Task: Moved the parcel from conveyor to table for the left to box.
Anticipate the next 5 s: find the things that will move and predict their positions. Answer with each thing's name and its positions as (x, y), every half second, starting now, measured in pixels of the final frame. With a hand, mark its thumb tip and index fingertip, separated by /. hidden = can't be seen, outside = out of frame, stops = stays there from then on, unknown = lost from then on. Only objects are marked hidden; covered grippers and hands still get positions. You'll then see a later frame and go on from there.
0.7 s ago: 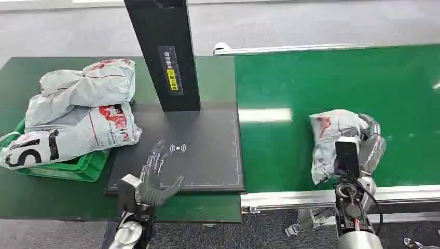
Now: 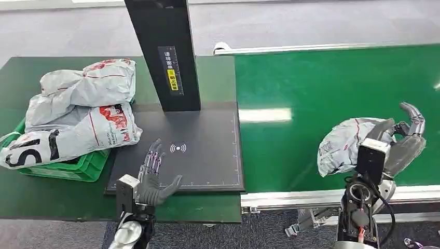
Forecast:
white plastic parcel with black lettering: (353, 147) (317, 118) (281, 89) (186, 138) (186, 138) (186, 138) (186, 138) (179, 131) (169, 123) (160, 115) (102, 92)
left robot hand: (181, 176)/(160, 140) (145, 162)/(111, 132) (110, 147)/(61, 125) (117, 149)/(73, 128) (125, 151)/(85, 130) (146, 149)/(122, 124) (168, 148)/(158, 118) (165, 148)/(154, 118) (156, 148)/(139, 119) (147, 148)/(125, 120) (96, 128)/(69, 98)
right robot hand: (392, 120)/(402, 104) (351, 77)/(360, 54) (311, 33)/(318, 5) (155, 96)/(142, 80) (175, 98)/(179, 67) (215, 128)/(231, 96) (254, 158)/(282, 124) (267, 167)/(300, 135) (274, 170)/(309, 140) (281, 173)/(318, 146) (283, 176)/(322, 151)

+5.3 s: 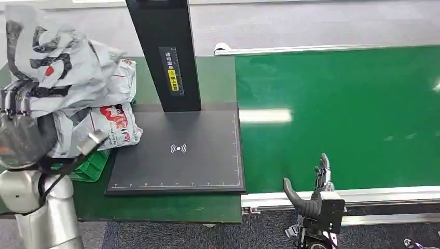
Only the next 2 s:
white plastic parcel with black lettering: (59, 76) (31, 102) (27, 111) (30, 115) (31, 116)
white plastic parcel with red logo: (76, 136) (84, 124) (82, 121) (85, 121) (87, 120)
left robot hand: (58, 113)/(29, 83) (41, 112)/(14, 99) (38, 120)/(9, 109) (49, 122)/(4, 123) (49, 141)/(7, 121)
right robot hand: (285, 179)/(324, 154) (278, 174)/(314, 146) (276, 175)/(311, 146) (275, 177)/(310, 147) (281, 175)/(321, 143)

